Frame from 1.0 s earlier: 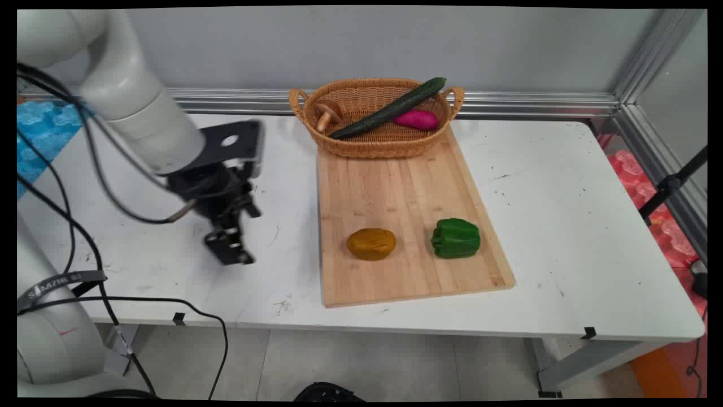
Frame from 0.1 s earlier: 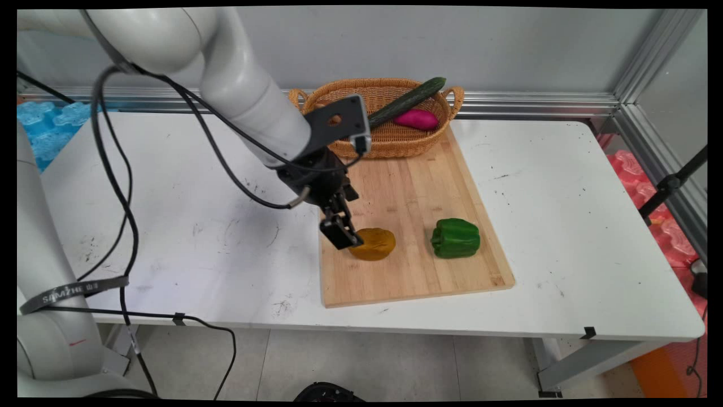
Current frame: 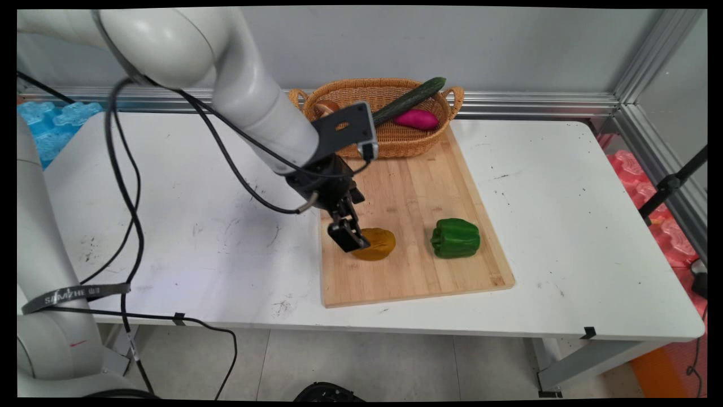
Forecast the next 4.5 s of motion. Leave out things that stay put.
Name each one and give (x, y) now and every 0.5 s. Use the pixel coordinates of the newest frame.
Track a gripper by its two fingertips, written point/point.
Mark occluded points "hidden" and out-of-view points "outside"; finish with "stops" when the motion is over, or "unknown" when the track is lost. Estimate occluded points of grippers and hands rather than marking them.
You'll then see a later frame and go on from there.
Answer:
yellow-brown potato: (371, 243) (371, 243) (371, 243) (373, 241) (375, 235) (399, 187) (417, 128) (410, 112) (403, 119) (403, 131)
black robot gripper: (365, 245)/(361, 200) (375, 252)/(371, 209) (377, 258)/(373, 220) (378, 252)/(375, 228) (381, 246)/(376, 223) (403, 198)/(399, 176) (420, 138)/(415, 118) (414, 120)/(409, 103) (408, 125)/(402, 105) (410, 132)/(402, 103)

